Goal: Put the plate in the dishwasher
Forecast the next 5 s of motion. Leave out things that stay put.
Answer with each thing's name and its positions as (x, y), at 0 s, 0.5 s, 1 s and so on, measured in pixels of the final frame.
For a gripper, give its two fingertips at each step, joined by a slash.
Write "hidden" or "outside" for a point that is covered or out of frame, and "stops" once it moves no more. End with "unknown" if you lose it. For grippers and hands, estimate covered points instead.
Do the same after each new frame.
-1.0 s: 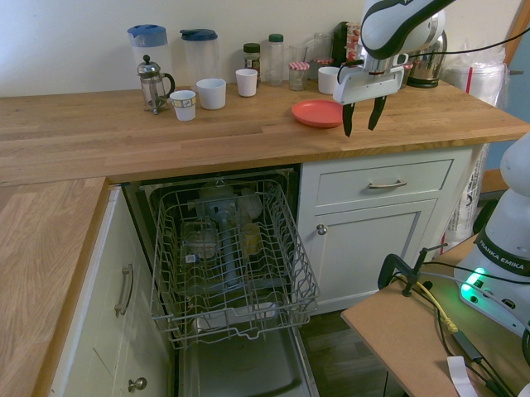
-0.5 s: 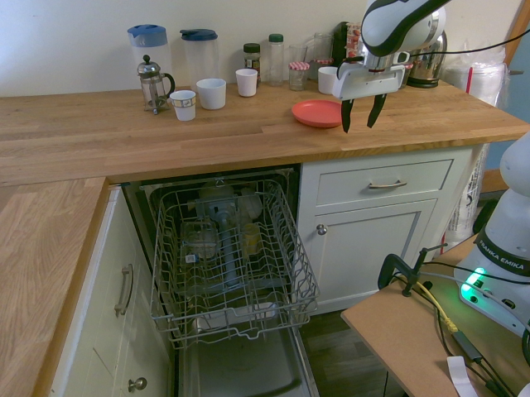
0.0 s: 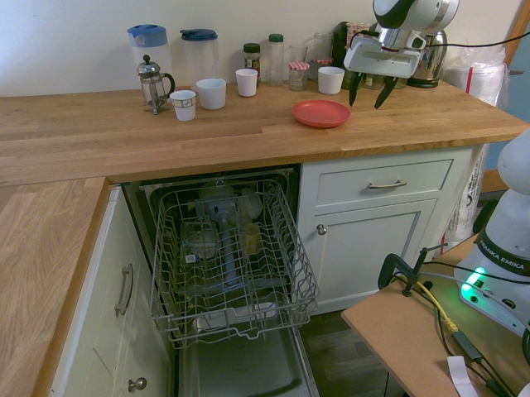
red plate: (320, 113) (320, 113) (320, 113) (320, 113) (320, 113) (319, 113) (316, 112) (316, 98) (304, 68) (283, 71) (261, 78)
robot gripper: (351, 105)/(376, 108) (339, 100)/(364, 107) (335, 101)/(359, 109) (333, 107)/(356, 115) (334, 108)/(354, 114) (337, 113)/(348, 114) (342, 112)/(344, 112) (343, 92)/(345, 92) (329, 52)/(332, 51) (304, 48)/(307, 46) (277, 50)/(280, 47)

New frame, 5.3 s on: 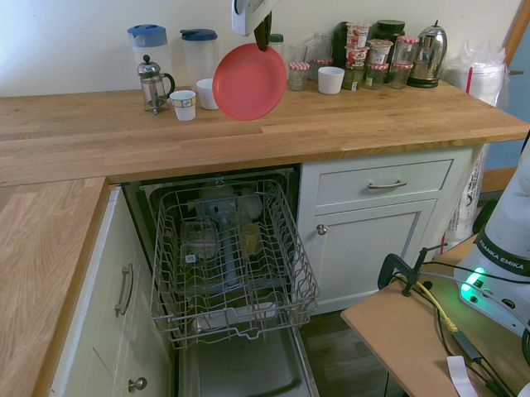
red plate: (249, 82) (225, 121) (200, 160) (198, 187) (195, 214) hidden (201, 246) (203, 257) (203, 263) (204, 266) (204, 270)
robot gripper: (263, 50)/(265, 48) (231, 91)/(233, 88) (199, 131)/(200, 128) (191, 163)/(192, 160) (183, 195)/(184, 192) (187, 219)/(187, 216) (188, 237)/(189, 234) (190, 249)/(191, 246) (191, 256)/(192, 252) (190, 263)/(191, 246) (183, 267)/(186, 237)

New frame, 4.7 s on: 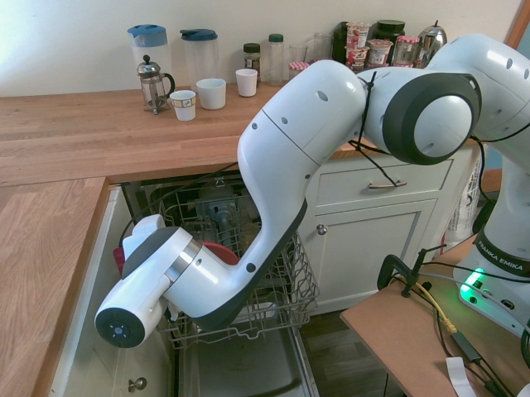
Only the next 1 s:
red plate: (205, 270) (204, 271) (202, 281)
robot gripper: (189, 270)/(190, 241) (179, 262)/(183, 231) (184, 227)/(188, 198)

